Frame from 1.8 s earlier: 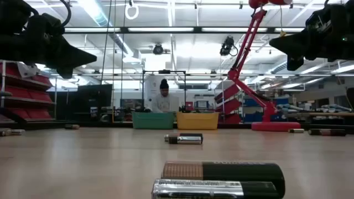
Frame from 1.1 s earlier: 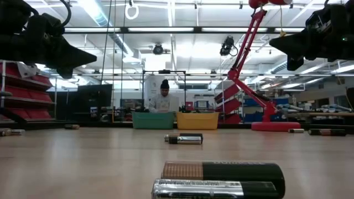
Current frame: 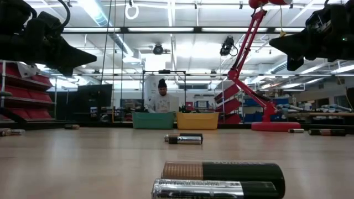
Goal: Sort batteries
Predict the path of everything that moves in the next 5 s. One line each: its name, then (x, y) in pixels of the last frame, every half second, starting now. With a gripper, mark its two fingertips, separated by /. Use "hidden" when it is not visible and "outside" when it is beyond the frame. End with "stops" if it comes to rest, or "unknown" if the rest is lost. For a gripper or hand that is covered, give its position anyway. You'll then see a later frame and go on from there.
robot's left gripper: (95, 59)/(95, 59) (96, 40)/(96, 40) (97, 44)/(97, 44) (102, 56)/(102, 56) (108, 68)/(108, 68) (111, 73)/(111, 73) (99, 99)/(103, 99) (81, 109)/(91, 111) (64, 122)/(79, 126) (63, 124)/(81, 127) (63, 127)/(80, 130)
robot's right gripper: (270, 42)/(270, 42) (272, 31)/(272, 32) (264, 46)/(264, 47) (257, 45)/(257, 51) (243, 46)/(245, 55) (228, 53)/(231, 61) (209, 67)/(213, 74) (209, 86)/(212, 91) (207, 107)/(211, 111) (208, 112)/(211, 117) (210, 111)/(212, 117)

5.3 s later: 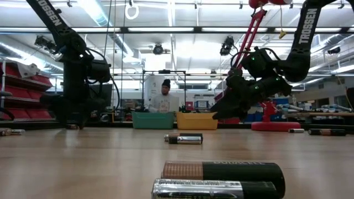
copper and black battery: (72, 127) (73, 127) (73, 127) (73, 126) (79, 123) (111, 108) (139, 99) hidden hidden hidden hidden
robot's left gripper: (63, 129)/(80, 131) (65, 130)/(80, 132) (66, 131)/(80, 132) (66, 131)/(80, 132) (76, 125)/(88, 125) (116, 103)/(126, 100) (140, 103)/(149, 101) (144, 109)/(152, 109) (126, 106)/(129, 108) (86, 116)/(85, 120) (74, 118)/(70, 124)

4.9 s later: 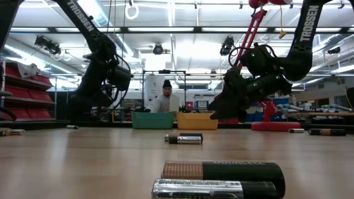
silver and black battery: (72, 127) (72, 127) (72, 127) (72, 127) (74, 127) (76, 127) (87, 119) (123, 103) (164, 104) hidden hidden
robot's left gripper: (75, 117)/(71, 123) (75, 120)/(72, 124) (77, 122)/(74, 126) (72, 123)/(72, 127) (69, 127)/(68, 131) (70, 130)/(70, 131) (79, 118)/(79, 119) (125, 101)/(126, 101) (166, 106)/(167, 106) (182, 106)/(183, 106) (173, 99)/(175, 99)
robot's right gripper: (207, 109)/(210, 117) (206, 108)/(208, 116) (205, 110)/(208, 117) (205, 109)/(207, 117) (205, 110)/(207, 117) (205, 110)/(207, 117) (204, 109)/(207, 117) (204, 108)/(206, 116) (214, 126)/(218, 132) stops

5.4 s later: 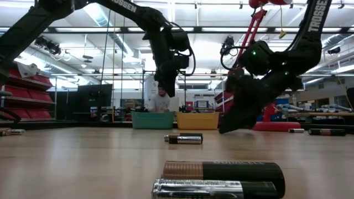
silver and black battery: (296, 130) (296, 130) (296, 130) (296, 130) (296, 130) (296, 130) (297, 130) (297, 130) (297, 130) (292, 128) (261, 118)
robot's left gripper: (170, 97)/(172, 96) (166, 112)/(167, 111) (153, 98)/(153, 96) (135, 105)/(135, 105) (130, 108)/(130, 108) (131, 108)/(130, 108) (132, 108)/(131, 108) (131, 108)/(131, 108) (133, 107)/(132, 107) stops
robot's right gripper: (221, 125)/(221, 131) (253, 117)/(251, 119) (279, 123)/(278, 121) (286, 125)/(280, 120) (293, 128)/(288, 124) (304, 136)/(298, 134) (278, 124)/(277, 124) (292, 125)/(290, 124) (303, 133)/(300, 132) (301, 133)/(300, 133) (258, 117)/(257, 117)

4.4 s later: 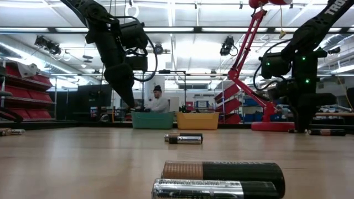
silver and black battery: (297, 130) (269, 119) (230, 113) hidden hidden hidden hidden hidden hidden hidden hidden
silver and black battery: (15, 132) (15, 132) (15, 132) (15, 132) (15, 132) (15, 132) (15, 132) (15, 132) (16, 132) (13, 132) (41, 126)
robot's left gripper: (133, 107)/(133, 107) (133, 107)/(133, 107) (141, 103)/(141, 103) (135, 106)/(135, 106) (134, 107)/(134, 107) (91, 124)/(90, 124) (49, 114)/(45, 115) (21, 129)/(16, 130) (21, 132)/(15, 134) (23, 136)/(20, 138) (45, 131)/(44, 132)
robot's right gripper: (301, 133)/(301, 133) (267, 121)/(266, 121) (229, 112)/(229, 112) (201, 102)/(202, 102) (199, 103)/(202, 102) (185, 100)/(188, 100) (176, 98)/(178, 98) (181, 105)/(183, 106) (180, 105)/(183, 105) (180, 104)/(183, 105) (185, 110)/(186, 110)

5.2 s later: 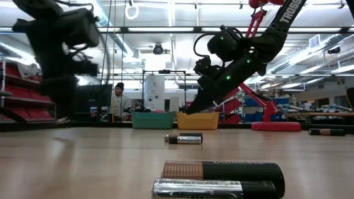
silver and black battery: (61, 122) (141, 83) (153, 79) (165, 75) (178, 70) hidden hidden hidden hidden hidden hidden
robot's left gripper: (78, 117)/(78, 118) (146, 78)/(147, 78) (173, 65)/(175, 64) (178, 63)/(180, 62) (179, 65)/(180, 64) (174, 73)/(180, 69) (174, 90)/(179, 83) (133, 88)/(135, 80) (13, 109)/outside outside outside
robot's right gripper: (187, 113)/(188, 113) (184, 106)/(185, 106) (176, 75)/(178, 78) (171, 71)/(173, 74) (174, 76)/(174, 77) (187, 88)/(188, 89) (196, 95)/(198, 96) (194, 105)/(200, 107) (198, 102)/(203, 104) (200, 107)/(204, 107) (201, 109)/(206, 107)

